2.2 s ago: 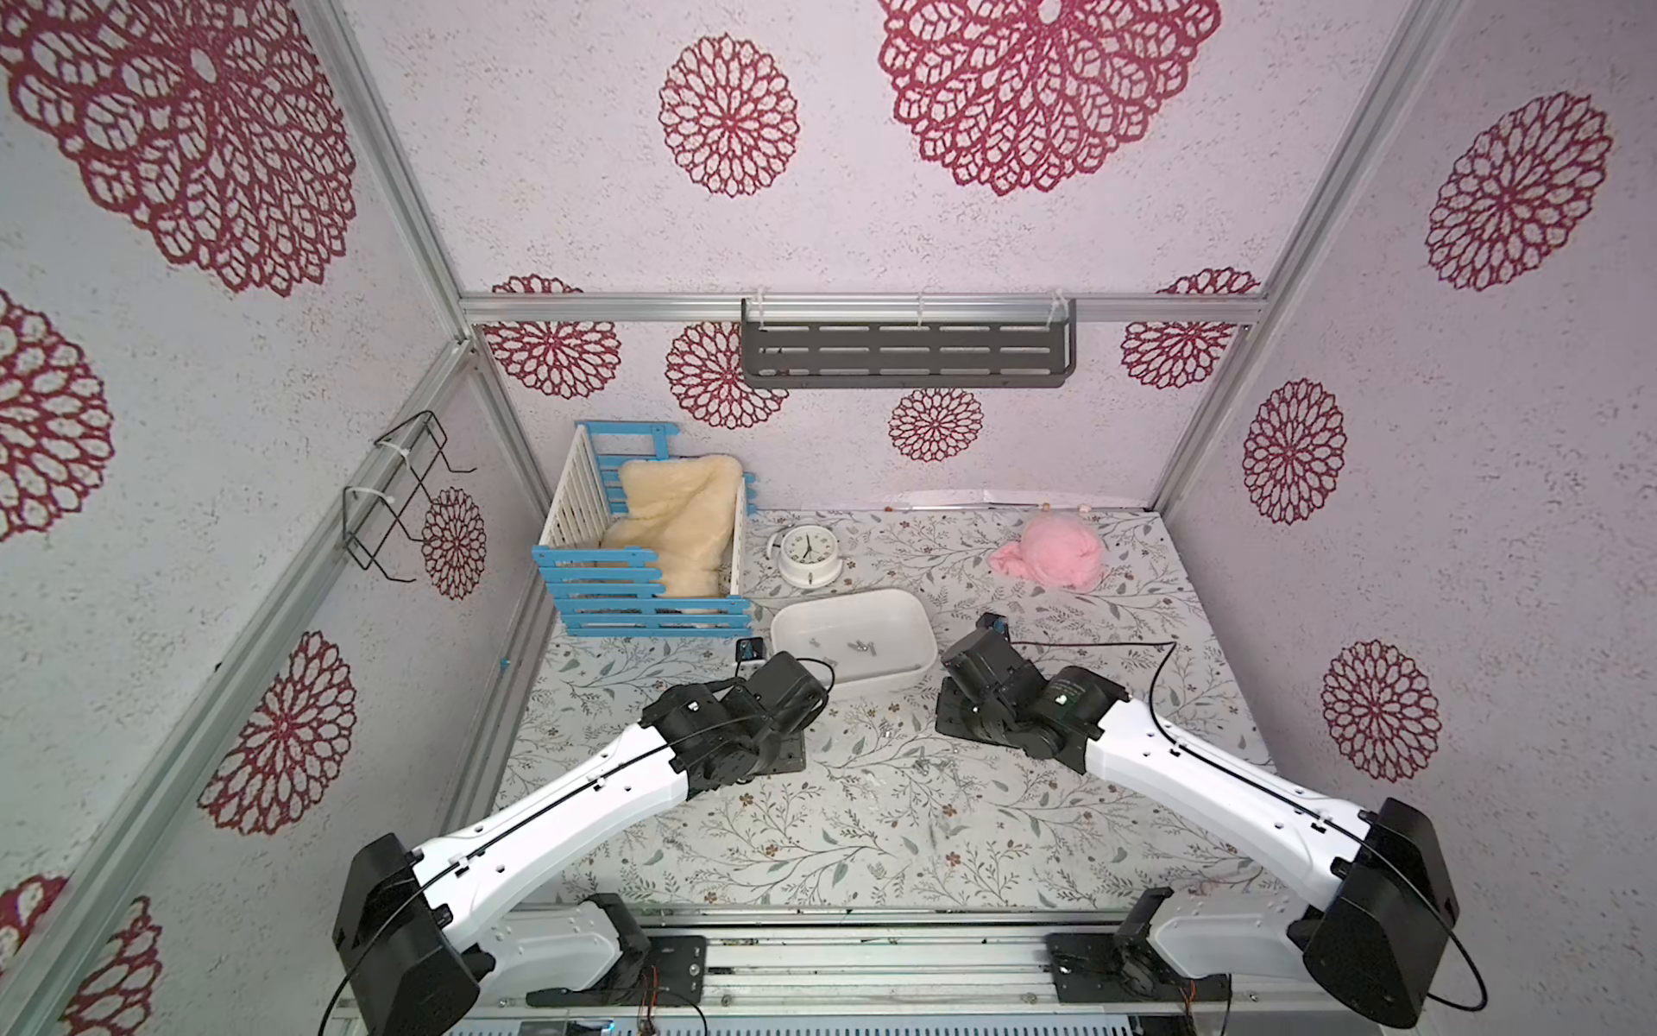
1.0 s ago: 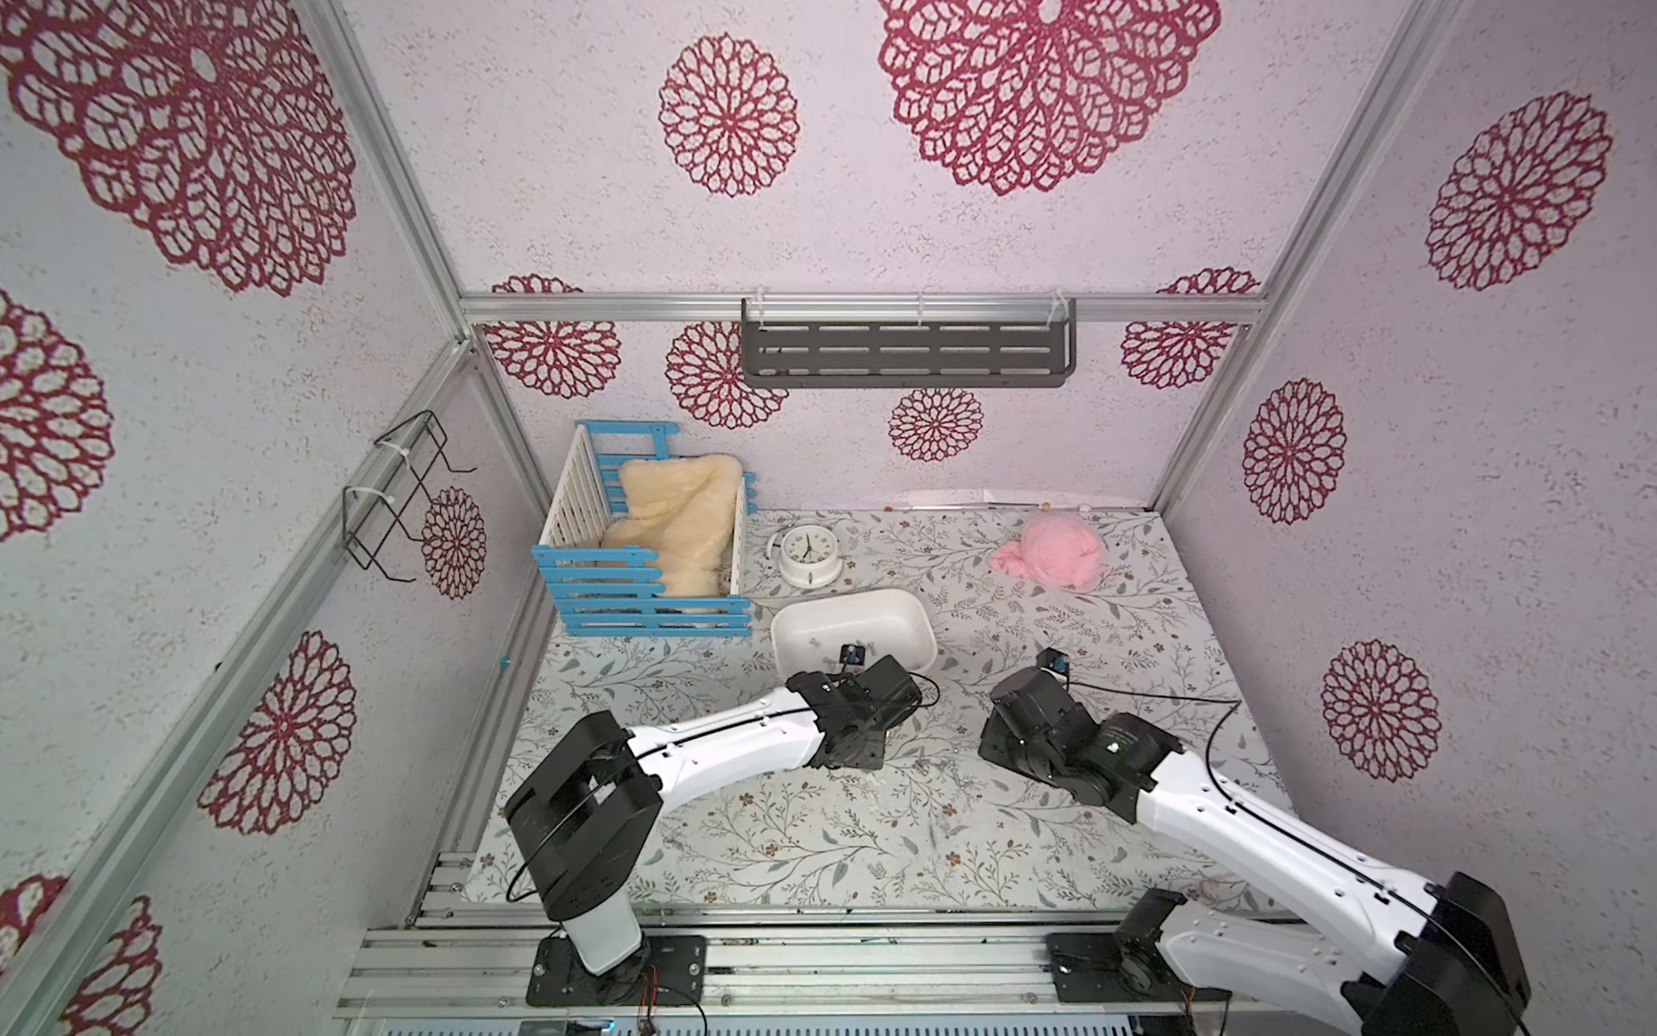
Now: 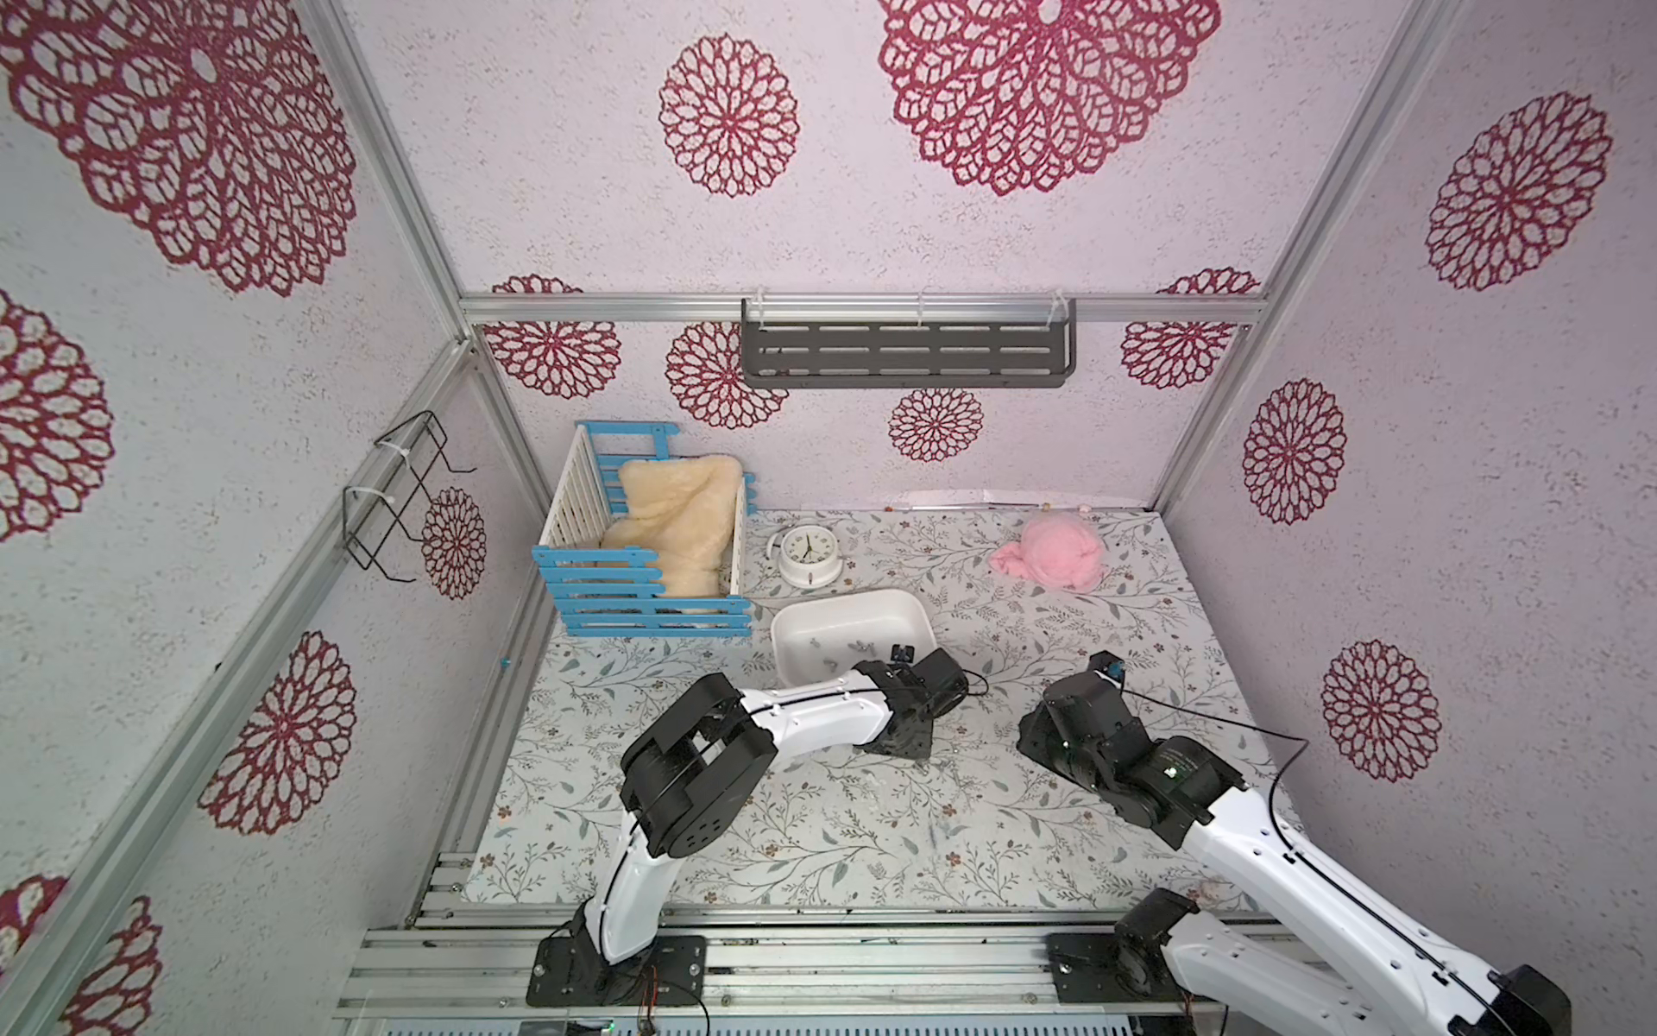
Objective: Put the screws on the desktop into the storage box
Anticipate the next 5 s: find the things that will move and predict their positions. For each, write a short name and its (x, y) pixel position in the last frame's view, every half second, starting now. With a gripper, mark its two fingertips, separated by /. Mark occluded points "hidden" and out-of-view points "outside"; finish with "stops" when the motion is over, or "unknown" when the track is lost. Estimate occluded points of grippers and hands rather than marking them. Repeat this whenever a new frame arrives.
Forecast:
robot's left gripper: (886, 738)/(907, 741) (889, 727)/(909, 730) (881, 726)/(901, 729) (887, 724)/(905, 726) (890, 723)/(901, 725) (893, 724)/(896, 725) (890, 730)/(893, 730) (891, 711)/(895, 712) (850, 631)/(854, 631) (826, 624)/(830, 624) (841, 634)/(844, 634)
robot's right gripper: (1022, 722)/(1041, 733) (1022, 723)/(1041, 733) (1019, 723)/(1038, 733) (1019, 721)/(1038, 731) (1018, 722)/(1037, 732) (1016, 722)/(1034, 731) (1016, 722)/(1034, 731) (1014, 724)/(1032, 733) (1007, 720)/(1023, 730) (991, 718)/(1008, 728) (976, 701)/(993, 711)

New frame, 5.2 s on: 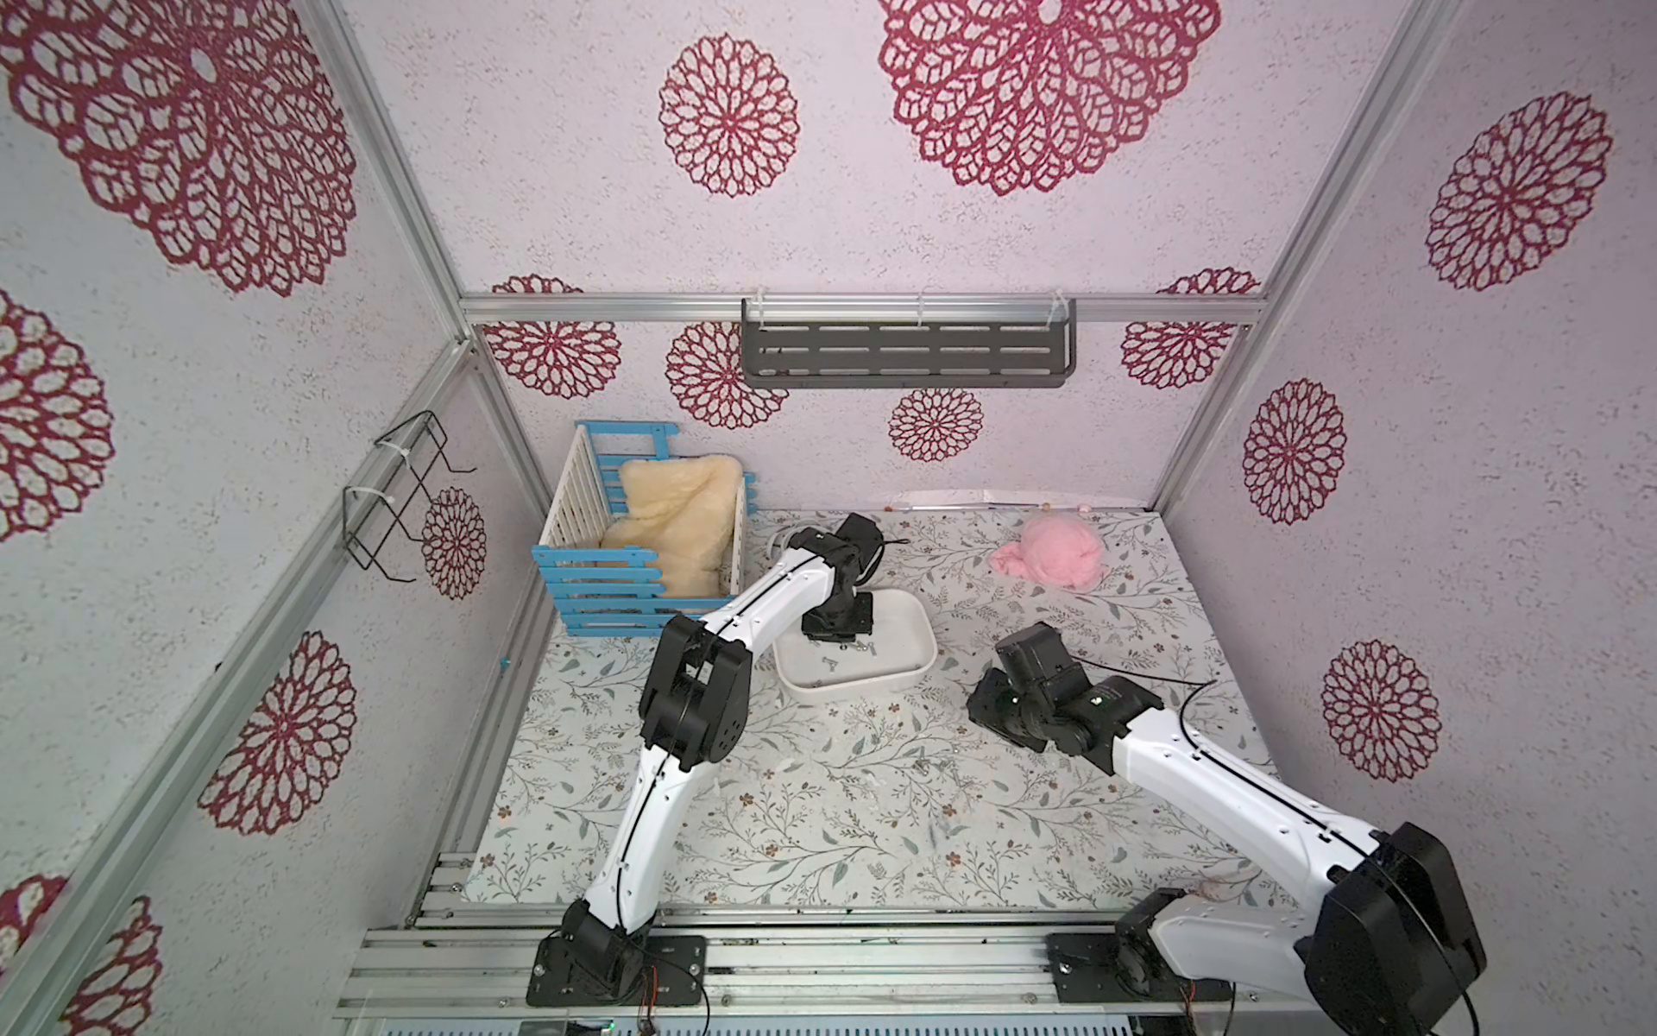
robot's left gripper: (843, 638)/(846, 638) (838, 643)/(844, 643) (835, 646)/(846, 647) (828, 627)/(846, 628) (765, 613)/(790, 612) (720, 663)/(749, 660) stops
robot's right gripper: (969, 701)/(986, 711) (957, 689)/(974, 698) (957, 684)/(974, 694) (958, 683)/(975, 693) (916, 719)/(936, 726) (910, 733)/(931, 740) (943, 739)/(965, 746) (947, 742)/(969, 748) (950, 744)/(957, 745) (952, 745)/(953, 746) (950, 726)/(950, 726)

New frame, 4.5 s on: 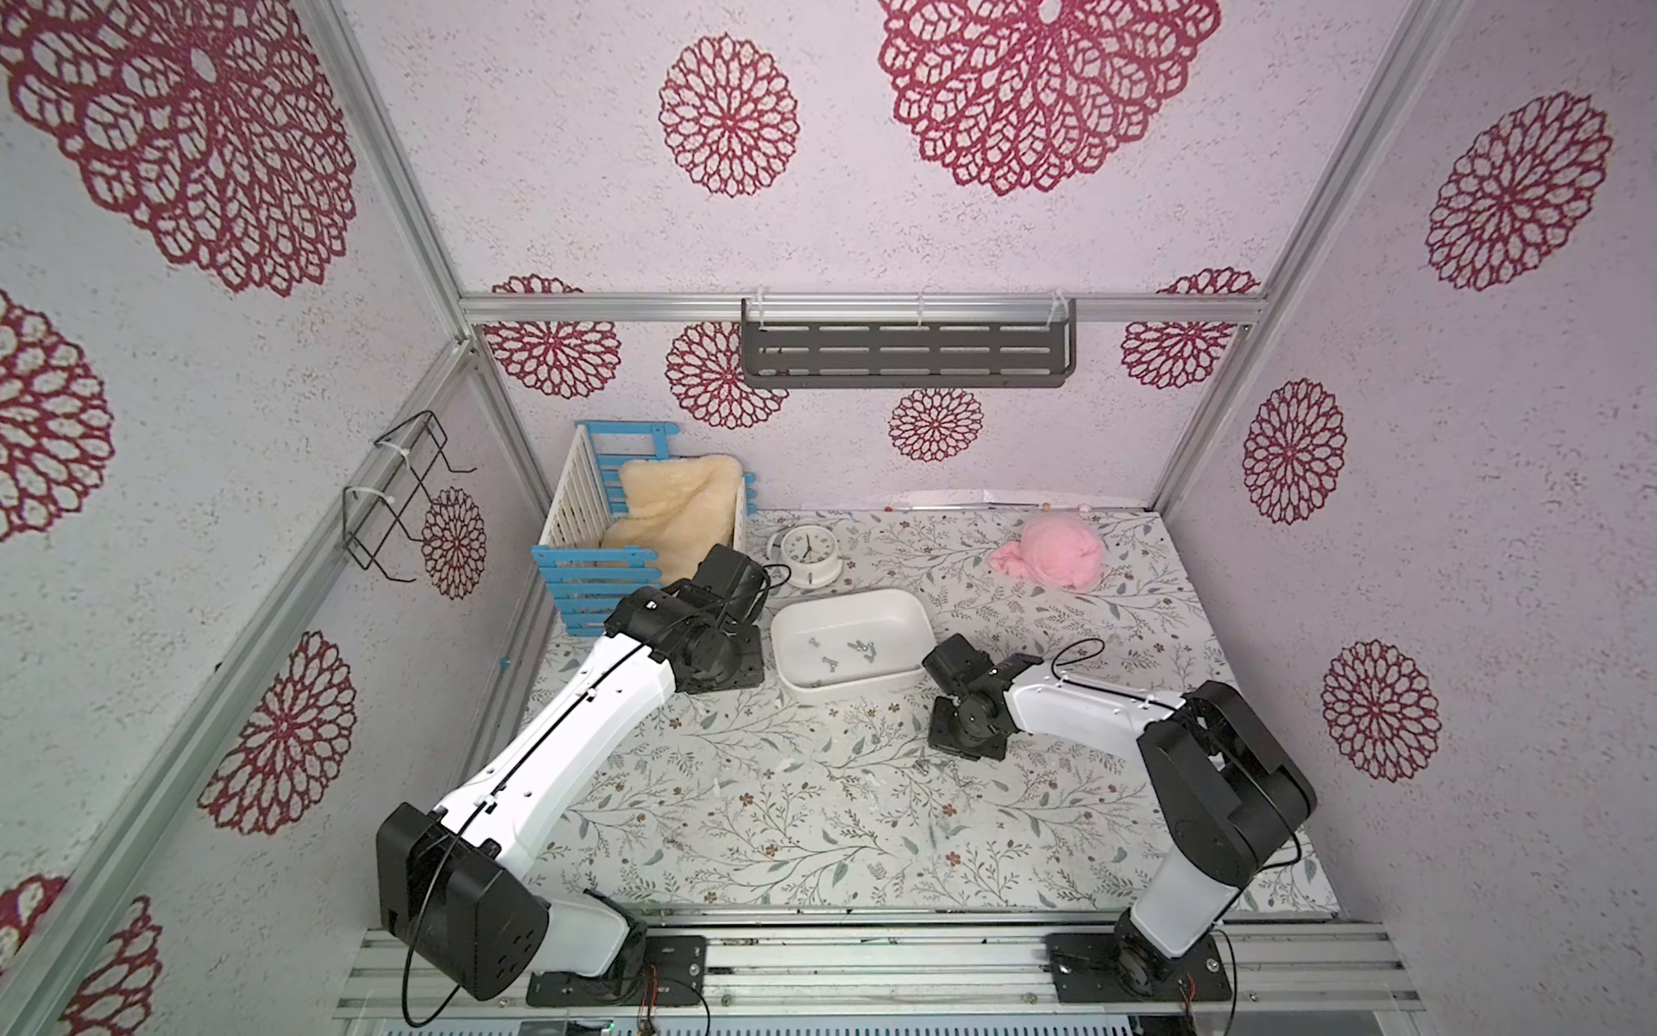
robot's left gripper: (718, 672)/(748, 668) (718, 672)/(748, 668) (717, 673)/(747, 669) (713, 675)/(743, 671) (711, 682)/(741, 678) (709, 686)/(741, 681) (714, 689)/(746, 684) (754, 702)/(786, 700) (813, 707)/(846, 709) (842, 722)/(874, 726) (854, 731)/(885, 736)
robot's right gripper: (952, 745)/(953, 746) (950, 729)/(951, 729) (933, 670)/(933, 670) (889, 624)/(890, 625) (879, 637)/(879, 637) (867, 627)/(874, 629) (864, 592)/(875, 595) (930, 626)/(944, 630) (987, 665)/(1004, 672) (1018, 675)/(1036, 685) (1030, 677)/(1050, 687)

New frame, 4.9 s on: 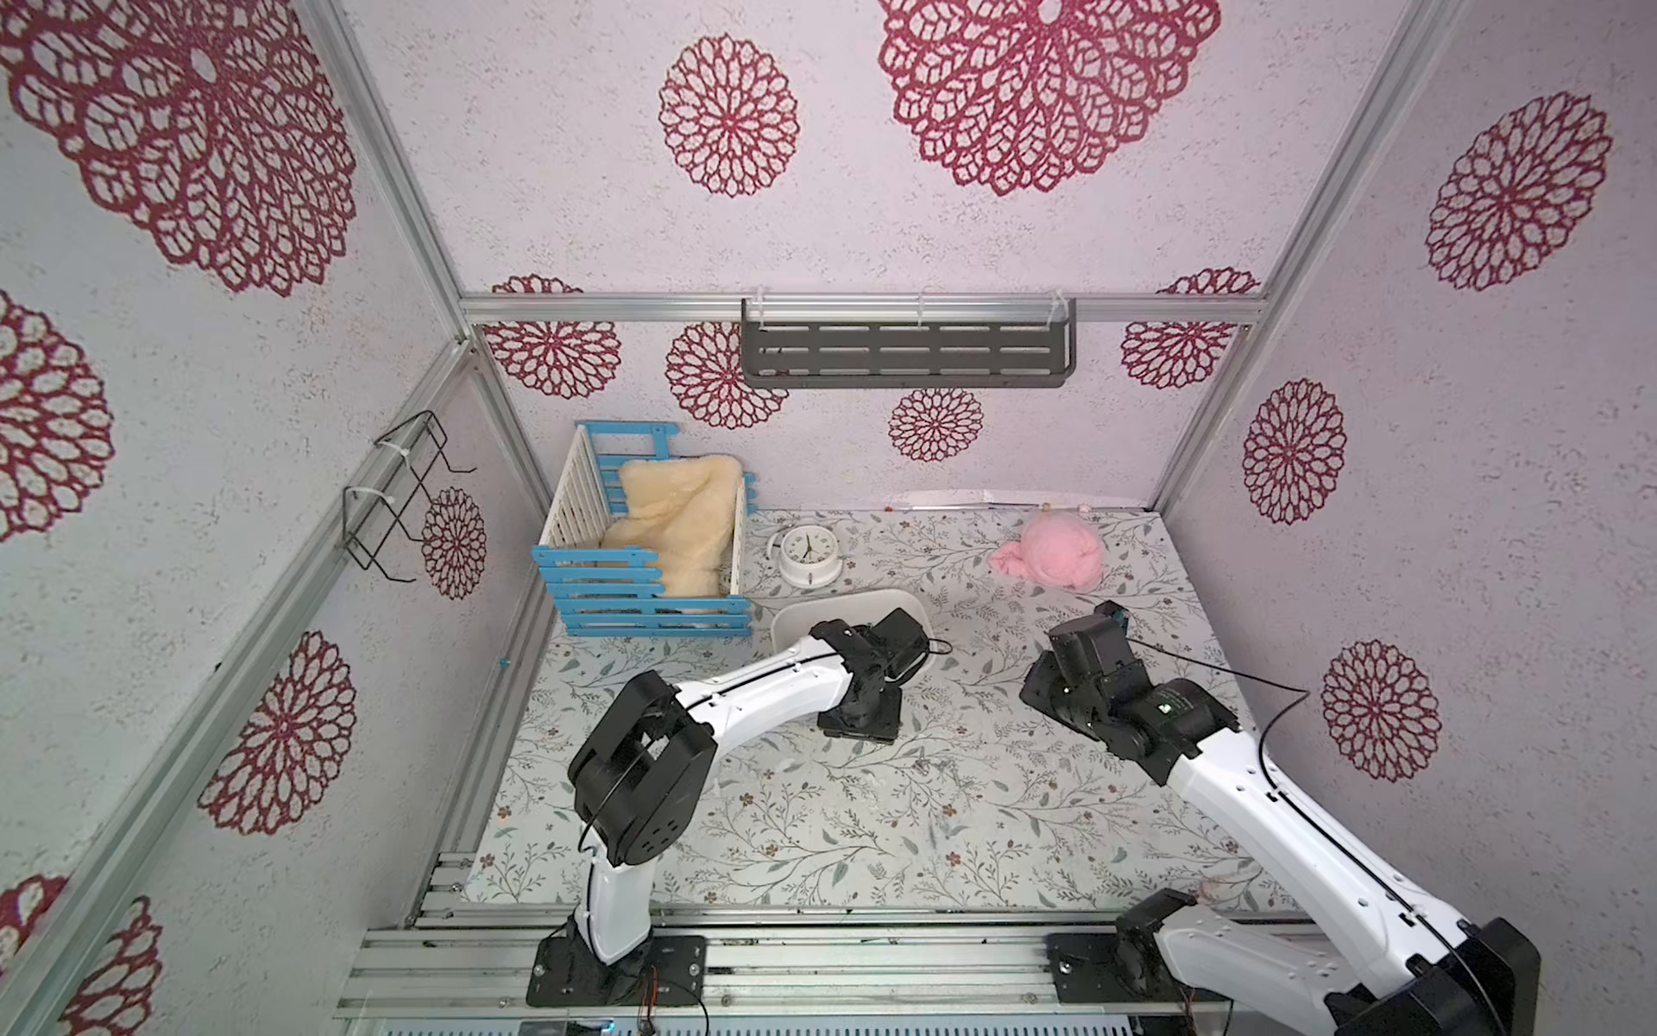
robot's left gripper: (851, 730)/(883, 734) (861, 739)/(889, 743) (867, 740)/(892, 744) (872, 742)/(888, 744) (873, 743)/(885, 745) (872, 745)/(882, 747) (874, 756)/(884, 759) (881, 764)/(890, 766) (880, 746)/(890, 748) (856, 661)/(866, 662) (838, 650)/(848, 651)

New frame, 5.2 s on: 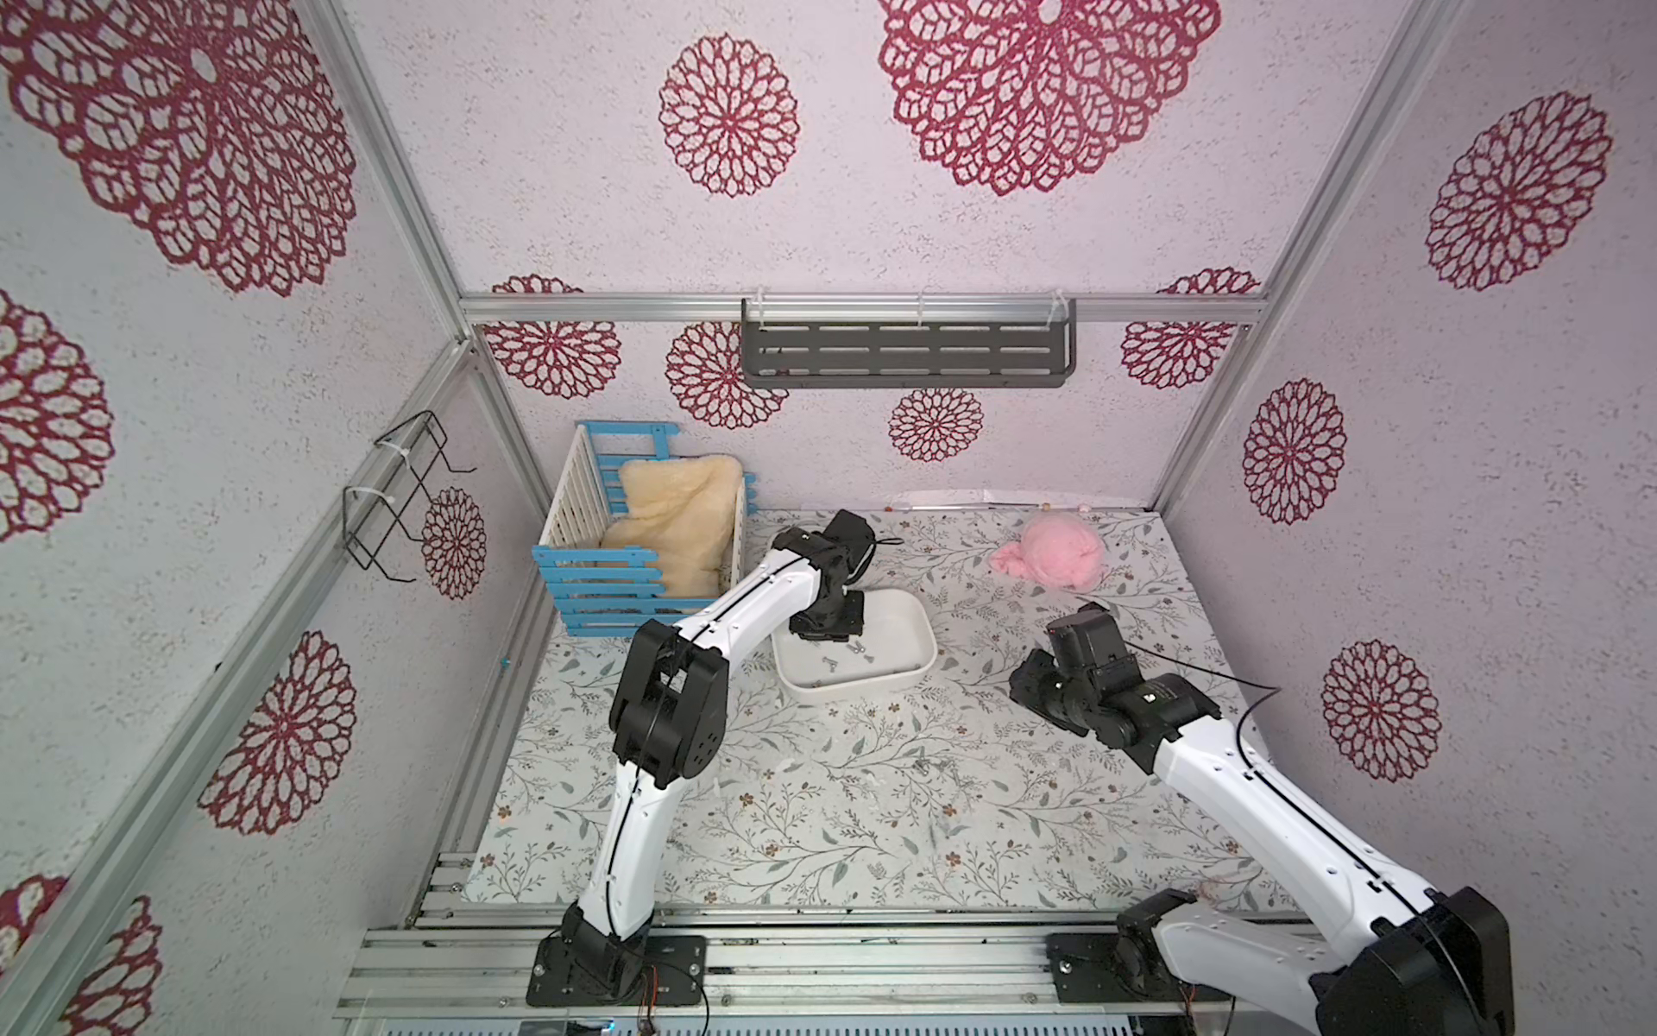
robot's left gripper: (831, 637)/(841, 637) (832, 656)/(843, 656) (828, 638)/(850, 638) (774, 610)/(804, 610) (743, 689)/(773, 688) (750, 690)/(780, 688) (746, 689)/(775, 687) (742, 700)/(771, 698) stops
robot's right gripper: (1012, 677)/(1031, 688) (1012, 677)/(1031, 688) (1010, 677)/(1030, 688) (976, 702)/(997, 713) (969, 749)/(992, 760) (969, 772)/(991, 788) (962, 781)/(981, 799) (952, 776)/(969, 792) (955, 779)/(970, 792) (963, 786)/(973, 796) (971, 795)/(982, 805)

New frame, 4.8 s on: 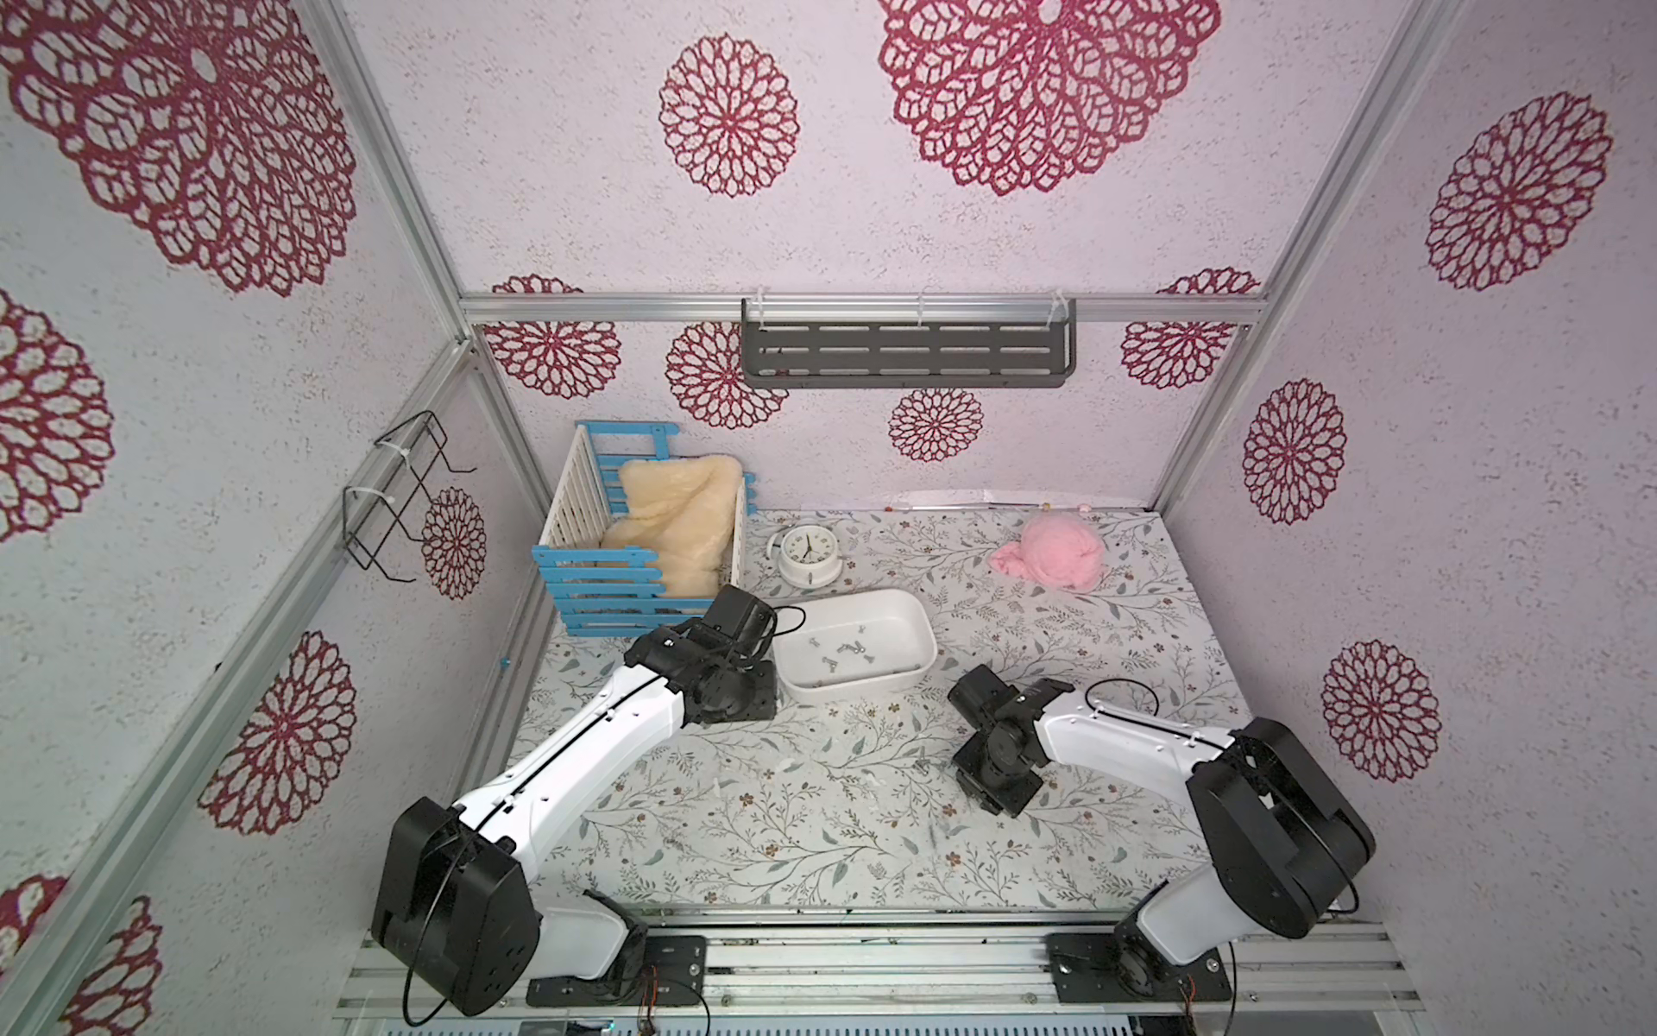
robot's right gripper: (970, 794)/(982, 805) (973, 798)/(981, 804) (976, 797)/(978, 799) (979, 782)/(982, 783) (976, 750)/(978, 752) (949, 706)/(951, 707) (892, 641)/(894, 642) (869, 626)/(871, 627) (882, 637)/(884, 638) (870, 614)/(884, 620) (886, 602)/(901, 607)

